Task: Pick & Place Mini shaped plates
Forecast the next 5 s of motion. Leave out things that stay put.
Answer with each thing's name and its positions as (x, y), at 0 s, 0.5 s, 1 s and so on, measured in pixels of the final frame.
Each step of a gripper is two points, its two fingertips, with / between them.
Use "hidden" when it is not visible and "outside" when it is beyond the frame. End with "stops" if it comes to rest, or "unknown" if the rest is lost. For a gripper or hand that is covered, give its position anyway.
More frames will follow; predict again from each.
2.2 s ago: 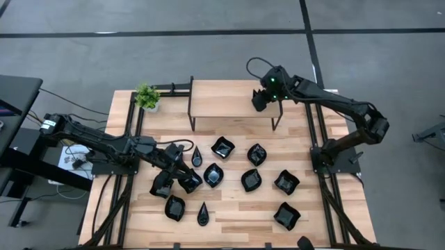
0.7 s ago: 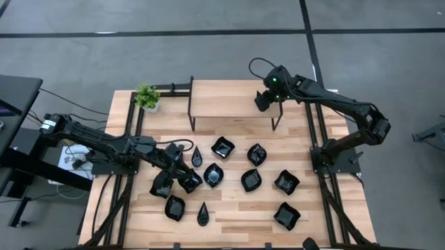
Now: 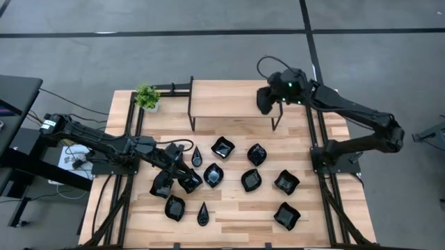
robot's left gripper: (193, 174)/(191, 178) (193, 174)/(191, 177) (193, 173)/(191, 177) (191, 178)/(189, 181) (185, 191)/(183, 194) (185, 204)/(182, 208) (200, 210)/(198, 218) (200, 210)/(201, 216) (200, 210)/(200, 216) (202, 205)/(202, 212) (203, 205)/(203, 212)
robot's right gripper: (256, 92)/(257, 90) (238, 122)/(239, 120) (229, 161)/(230, 159) (217, 191)/(218, 188) (215, 200)/(215, 198) (215, 202)/(216, 199) (222, 217)/(222, 214) (233, 229)/(233, 226) stops

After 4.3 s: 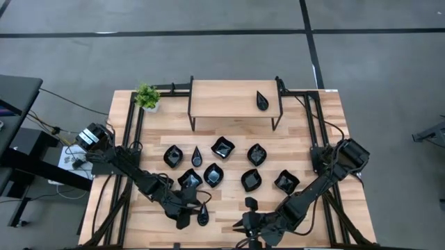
robot's left gripper: (202, 206)/(202, 213) (203, 203)/(203, 210) (206, 207)/(205, 213) (205, 193)/(205, 201) (202, 207)/(202, 214) stops

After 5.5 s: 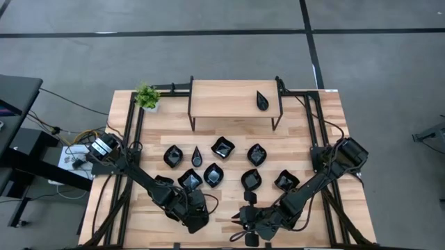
black teardrop plate: (203, 215) (203, 215) (203, 216) (205, 215) (210, 213) (216, 212) (220, 208) (221, 195) (222, 181) (223, 151) (223, 151)
robot's left gripper: (201, 208)/(203, 214) (202, 210)/(203, 212) (203, 212)/(203, 212) (205, 210)/(205, 210) (211, 209)/(212, 209) (217, 208)/(217, 208) (222, 204)/(222, 204) (221, 187)/(221, 188) (223, 172)/(223, 173) (224, 144)/(224, 144) (220, 138)/(220, 139)
robot's right gripper: (232, 222)/(232, 219) (232, 222)/(232, 219) (232, 222)/(232, 219) (232, 222)/(232, 219) (232, 224)/(232, 221) (233, 227)/(232, 224) (236, 225)/(236, 222) (232, 225)/(232, 223) (234, 196)/(234, 196) (248, 159)/(248, 159) (236, 145)/(237, 144)

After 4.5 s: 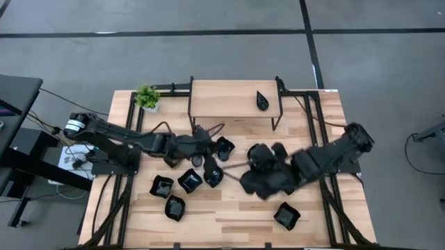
robot's left gripper: (224, 144)/(224, 144) (220, 138)/(220, 139) (220, 142)/(220, 143) (220, 148)/(220, 149) (221, 153)/(221, 154) (221, 154)/(222, 154) (222, 154)/(222, 154) (222, 154)/(222, 154) (223, 153)/(224, 156) (221, 153)/(222, 159) (210, 146)/(211, 152)
robot's right gripper: (248, 159)/(248, 159) (236, 145)/(237, 144) (224, 152)/(228, 146) (223, 149)/(229, 143) (223, 153)/(229, 148) (224, 154)/(228, 150) (225, 153)/(227, 151) (225, 152)/(225, 152) (224, 153)/(224, 153) (225, 153)/(225, 153) (229, 150)/(229, 150)

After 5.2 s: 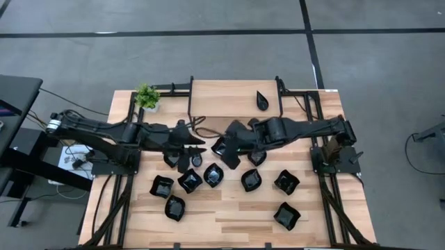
black teardrop plate: (222, 147) (237, 126) (252, 108) (265, 95) (269, 89) (267, 93) (265, 96) (264, 98) (264, 97) (264, 98) (264, 103)
robot's left gripper: (205, 143)/(205, 149) (192, 140)/(194, 145) (194, 143)/(195, 148) (194, 142)/(195, 147) (194, 135)/(196, 139) (198, 132)/(201, 136) stops
robot's right gripper: (231, 143)/(231, 143) (237, 119)/(237, 119) (254, 96)/(254, 96) (265, 80)/(265, 80) (268, 81)/(268, 81) (263, 89)/(263, 89) (262, 91)/(262, 91) (262, 91)/(262, 91) (261, 90)/(261, 90) (262, 91)/(262, 91) (261, 97)/(261, 97)

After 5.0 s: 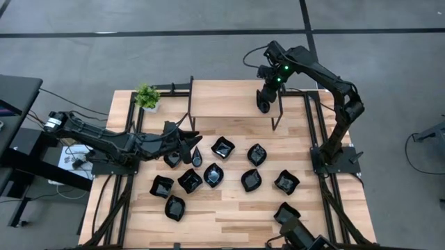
robot's left gripper: (200, 133)/(202, 136) (200, 133)/(202, 136) (200, 133)/(202, 136) (200, 133)/(202, 136) (200, 134)/(203, 138) (202, 138)/(204, 142) (195, 142)/(198, 146) (189, 149)/(192, 152) stops
robot's right gripper: (261, 97)/(261, 97) (259, 94)/(259, 94) (259, 90)/(259, 90) (259, 90)/(259, 89) (259, 88)/(259, 87) (252, 87)/(252, 87) (244, 99)/(245, 98) (248, 131)/(248, 130) (248, 142)/(248, 141) (253, 141)/(253, 140) (256, 150)/(256, 148)

